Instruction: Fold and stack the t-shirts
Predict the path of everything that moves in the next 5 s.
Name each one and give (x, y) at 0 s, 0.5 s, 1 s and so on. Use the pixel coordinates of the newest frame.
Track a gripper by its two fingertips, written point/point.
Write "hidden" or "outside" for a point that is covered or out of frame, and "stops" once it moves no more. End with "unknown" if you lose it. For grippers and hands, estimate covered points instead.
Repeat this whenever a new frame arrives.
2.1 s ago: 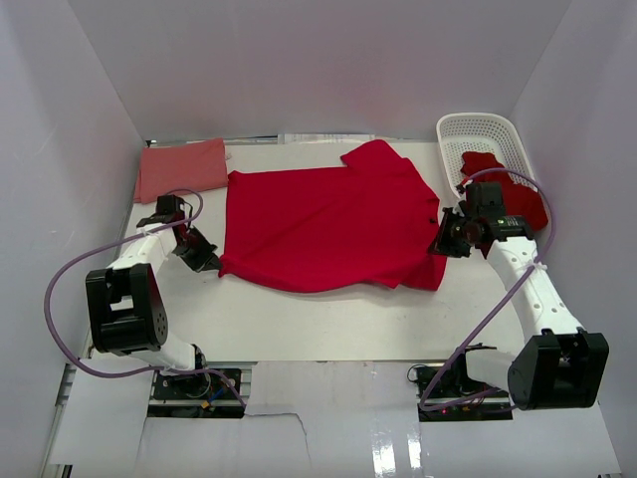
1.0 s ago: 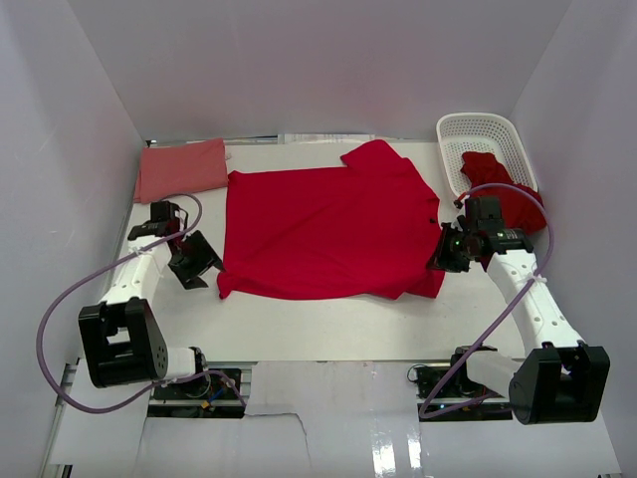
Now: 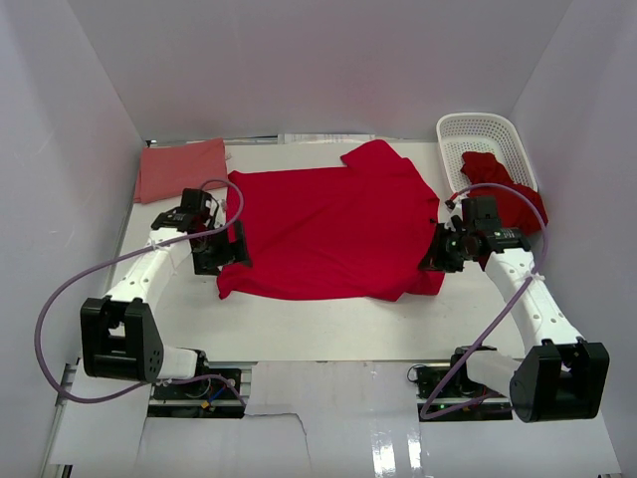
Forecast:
robot's left gripper: (222, 273)/(251, 265) (222, 266)/(253, 269) (230, 277)/(256, 281) (243, 292)/(268, 296) (239, 284)/(267, 288) (232, 273)/(248, 275) (215, 268)/(243, 278) (213, 274)/(237, 285) (215, 304)/(232, 325) (223, 297)/(244, 320) (224, 293)/(243, 312)
robot's right gripper: (420, 267)/(420, 267) (415, 269)/(415, 269) (413, 270)/(413, 270) (412, 270)/(412, 270) (410, 269)/(410, 269) (406, 267)/(406, 267) (404, 261)/(404, 261) (395, 268)/(395, 268) (388, 273)/(388, 273) stops

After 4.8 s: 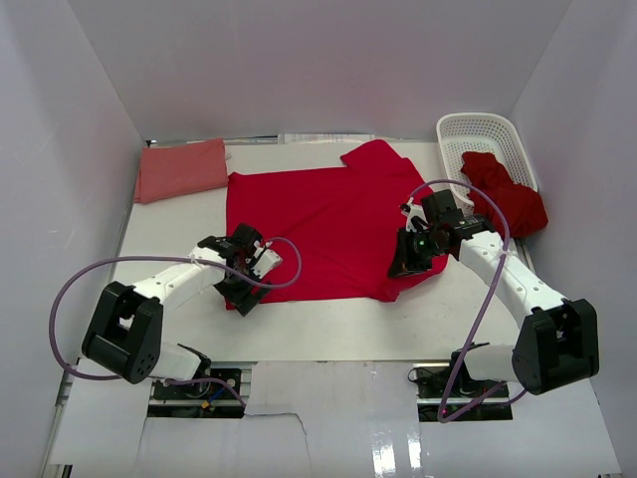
robot's left gripper: (224, 293)/(244, 313) (227, 296)/(238, 307) (225, 296)/(239, 309) (228, 304)/(233, 310) (232, 309)/(232, 309) (252, 291)/(252, 291) (263, 249)/(263, 249) (267, 261)/(267, 261) (252, 257)/(252, 257) (235, 279)/(235, 279) (211, 269)/(211, 269)
robot's right gripper: (388, 275)/(388, 275) (388, 275)/(388, 275) (388, 275)/(388, 275) (388, 275)/(388, 275) (388, 276)/(388, 276) (389, 277)/(389, 277) (390, 276)/(390, 276) (425, 252)/(425, 252) (432, 247)/(432, 247) (436, 237)/(436, 237) (437, 237)/(437, 237)

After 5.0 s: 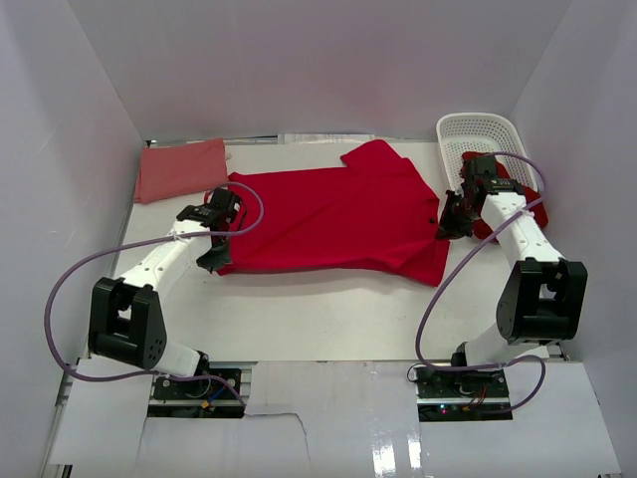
robot's left gripper: (211, 268)/(211, 268) (209, 270)/(209, 270) (213, 261)/(213, 261) (220, 256)/(220, 256) (219, 256)/(219, 256) (219, 250)/(219, 250) (220, 249)/(220, 249) stops
robot's right gripper: (437, 237)/(437, 237) (437, 230)/(437, 230) (435, 225)/(435, 225) (436, 215)/(436, 215) (434, 210)/(434, 210) (430, 205)/(430, 205) (425, 201)/(425, 201) (422, 197)/(422, 197) (418, 187)/(418, 187) (405, 186)/(405, 186) (404, 176)/(404, 176)

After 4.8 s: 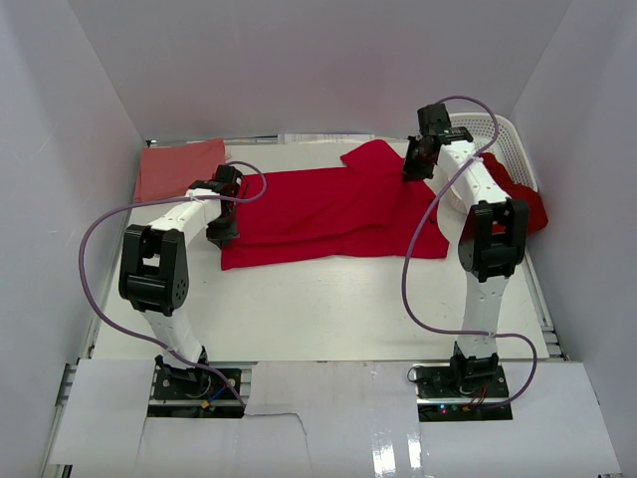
bright red t-shirt: (336, 208) (336, 208) (336, 208) (336, 208) (336, 208) (336, 208) (336, 208) (336, 210) (335, 214) (333, 227) (331, 235)
robot's left gripper: (220, 245)/(220, 245) (220, 245)/(220, 245) (220, 245)/(220, 245) (197, 241)/(228, 237) (223, 234)/(252, 232) (238, 247)/(266, 246) (238, 251)/(266, 251) (237, 255)/(265, 256) (227, 259)/(256, 263) (209, 261)/(240, 265) (207, 269)/(237, 272)
robot's right gripper: (405, 179)/(405, 179) (402, 178)/(402, 178) (393, 173)/(404, 177) (390, 204)/(417, 210) (419, 244)/(419, 244) (419, 247)/(419, 247) (419, 249)/(419, 249) (418, 250)/(418, 250) (419, 259)/(419, 259) (415, 284)/(415, 284) (421, 299)/(421, 299)

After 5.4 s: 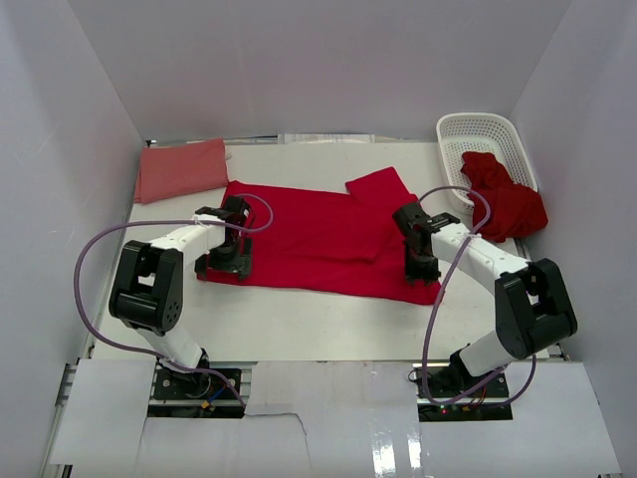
robot's left gripper: (206, 277)/(238, 280) (206, 257)/(238, 258) (211, 244)/(243, 243) (212, 246)/(244, 246) (213, 246)/(245, 246) (215, 247)/(247, 247) (218, 248)/(249, 248) (275, 238)/(304, 244) (316, 281)/(341, 283) (318, 277)/(343, 279) (320, 276)/(345, 279)
robot's right gripper: (414, 284)/(424, 284) (373, 267)/(395, 268) (356, 260)/(372, 261) (357, 260)/(374, 261) (362, 259)/(366, 260) (338, 226)/(360, 226) (354, 229)/(378, 227) (373, 251)/(373, 251) (370, 250)/(370, 250) (362, 243)/(362, 243) (359, 237)/(359, 237)

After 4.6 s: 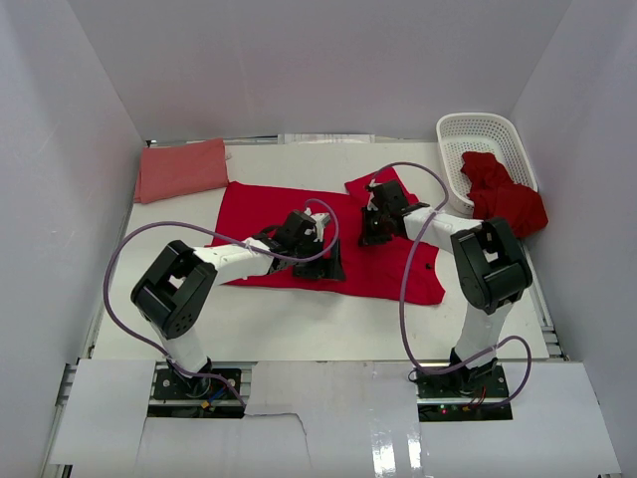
robot's left gripper: (318, 276)/(344, 279) (319, 276)/(345, 279) (262, 200)/(287, 193) (245, 167)/(258, 160) (176, 136)/(209, 137) (195, 141)/(222, 136) (202, 172)/(226, 163) (217, 182)/(243, 176) stops
robot's right gripper: (360, 243)/(360, 243) (359, 237)/(359, 237) (348, 163)/(375, 164) (378, 166)/(404, 169) (373, 157)/(400, 160) (374, 155)/(401, 159) (384, 170)/(408, 174) (381, 168)/(400, 171) (383, 165)/(397, 167) (385, 164)/(394, 165) (389, 166)/(389, 166)

